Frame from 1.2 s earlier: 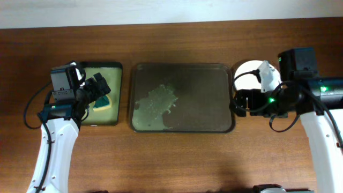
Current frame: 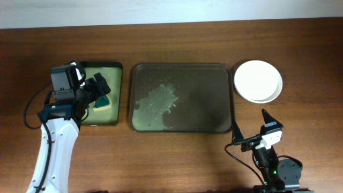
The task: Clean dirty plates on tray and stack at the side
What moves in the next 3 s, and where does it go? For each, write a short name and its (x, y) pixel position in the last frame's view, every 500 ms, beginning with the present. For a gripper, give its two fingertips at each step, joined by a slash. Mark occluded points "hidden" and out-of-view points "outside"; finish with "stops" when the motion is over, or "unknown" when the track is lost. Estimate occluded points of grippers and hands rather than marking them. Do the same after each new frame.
robot's left gripper: (80, 93)/(104, 80) (80, 93)/(104, 80) (80, 93)/(104, 80) (84, 116)/(110, 107) (87, 121)/(116, 120) (79, 125)/(108, 121) (78, 125)/(108, 121)
robot's right gripper: (233, 118)/(262, 110) (245, 116)/(274, 116) stops

